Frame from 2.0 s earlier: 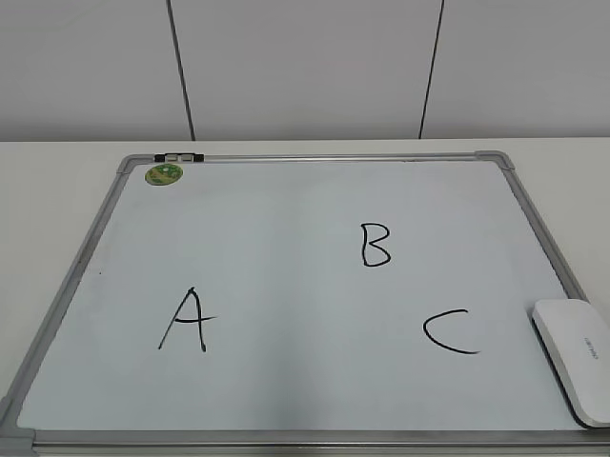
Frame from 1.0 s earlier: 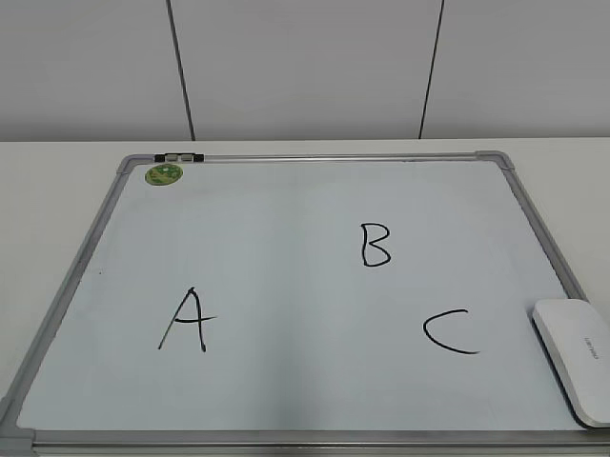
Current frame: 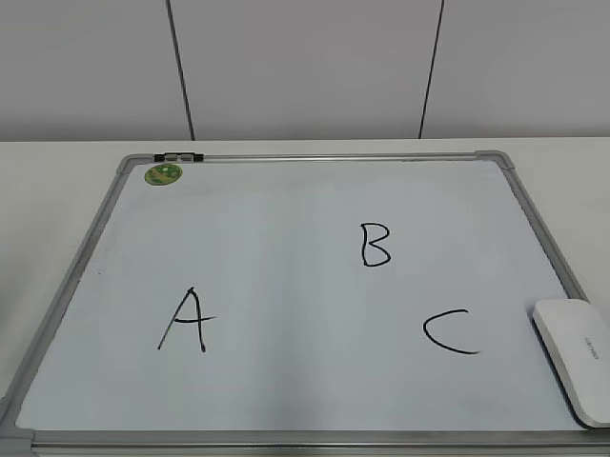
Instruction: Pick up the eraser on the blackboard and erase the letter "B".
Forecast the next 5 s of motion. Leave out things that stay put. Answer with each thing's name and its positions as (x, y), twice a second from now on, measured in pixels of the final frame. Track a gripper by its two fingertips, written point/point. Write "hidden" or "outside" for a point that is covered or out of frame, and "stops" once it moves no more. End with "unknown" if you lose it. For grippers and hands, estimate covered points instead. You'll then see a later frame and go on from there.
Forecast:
robot's left gripper: outside/(0, 228) (13, 186)/(68, 188) (87, 194)/(128, 199) (105, 227)/(140, 232) (113, 228)/(139, 232) (111, 230)/(134, 233) (115, 241)/(135, 244) (118, 240)/(136, 243) (128, 250)/(132, 250) stops

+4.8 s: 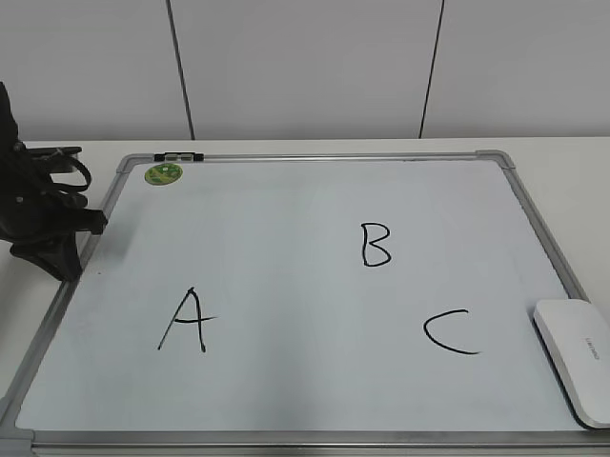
white board eraser: (581, 362) (581, 362) (581, 362) (581, 362) (581, 362) (581, 362) (581, 362) (582, 356) (583, 316) (525, 230) (466, 212)
robot's right gripper: outside outside outside outside (581, 362)/outside (555, 370)/outside (557, 370)/outside (559, 364)/outside (562, 326)/outside (515, 222)/(568, 213) (439, 216)/(483, 207)

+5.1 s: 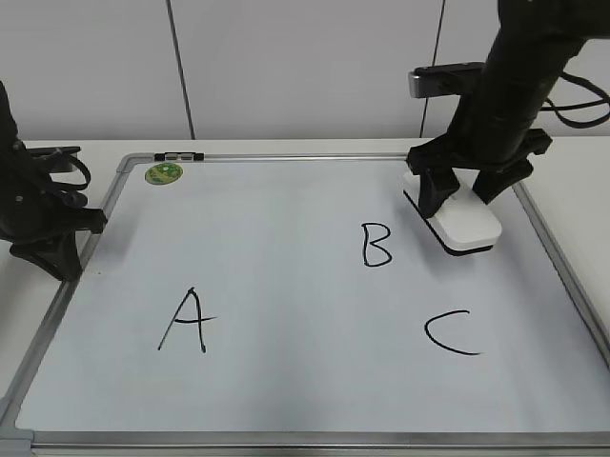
white board eraser: (452, 212) (410, 226) (399, 236) (346, 254) (350, 251) (387, 237) (424, 225) (343, 253) (300, 240) (367, 192) (437, 199)
robot's right gripper: (428, 214)/(471, 205) (389, 229)/(427, 216) (381, 240)/(417, 226) (307, 269)/(342, 247) (321, 261)/(355, 240) (379, 240)/(414, 225) (412, 231)/(447, 219) (328, 256)/(363, 239) (283, 253)/(317, 231) (333, 183)/(369, 159) (512, 225)/(559, 210)

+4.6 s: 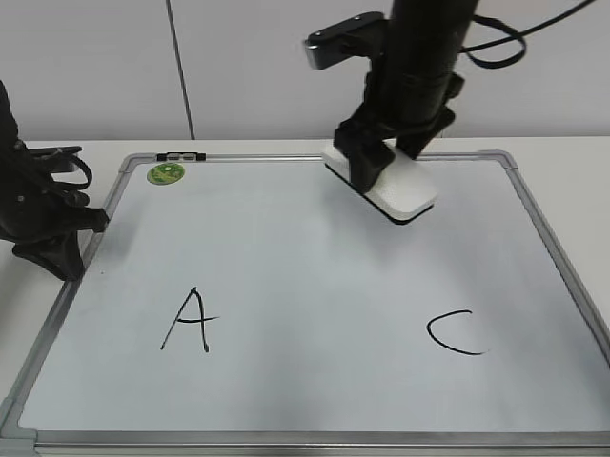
white board eraser: (380, 182) (451, 203) (521, 225) (554, 238) (544, 245) (540, 254) stops
robot's left gripper: (132, 252)/(132, 252) (133, 251)/(134, 251) (133, 251)/(134, 252) (133, 252)/(134, 252) (133, 252)/(134, 252) (133, 252)/(134, 252) (133, 252)/(134, 252) (120, 245)/(145, 247) (91, 150)/(123, 152) (51, 83)/(89, 84) outside
robot's right gripper: (358, 183)/(395, 159) (541, 243)/(592, 231) (546, 235)/(596, 230) (530, 249)/(578, 244) (518, 251)/(565, 249) (513, 250)/(566, 248) (524, 183)/(580, 179) (531, 175)/(584, 173) (555, 122)/outside (608, 11)/outside outside

